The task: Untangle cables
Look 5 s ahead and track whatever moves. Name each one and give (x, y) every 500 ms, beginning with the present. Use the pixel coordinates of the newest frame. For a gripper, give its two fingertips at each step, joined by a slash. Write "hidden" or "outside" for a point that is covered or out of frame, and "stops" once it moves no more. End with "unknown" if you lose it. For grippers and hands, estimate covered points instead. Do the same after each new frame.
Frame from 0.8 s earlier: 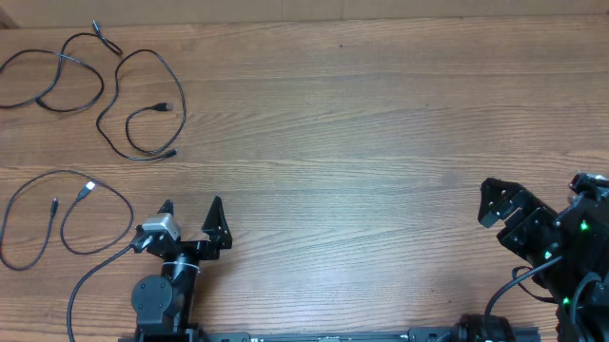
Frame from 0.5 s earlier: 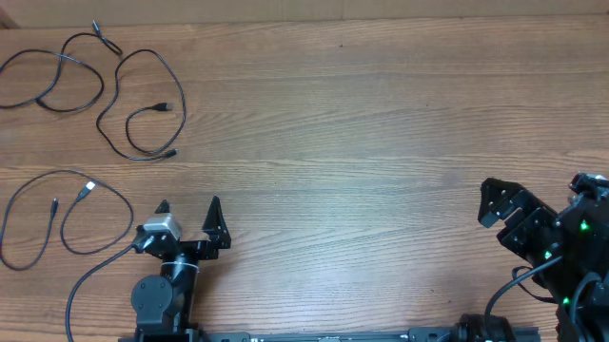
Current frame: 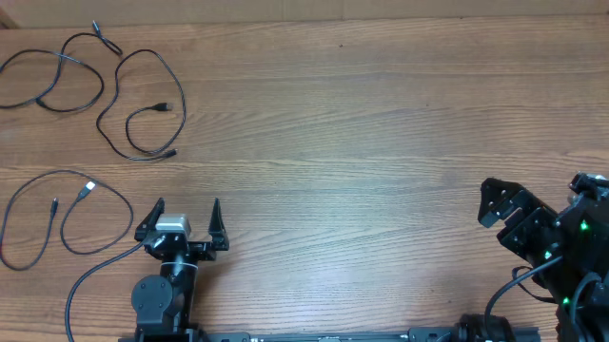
robot's right gripper: (488, 184)/(533, 215) (488, 184)/(533, 215) (488, 185)/(533, 215) (506, 161)/(549, 184) (500, 172)/(541, 181) (470, 181)/(506, 188) (452, 186)/(487, 193) (446, 187)/(481, 193) (432, 194)/(484, 187) stops

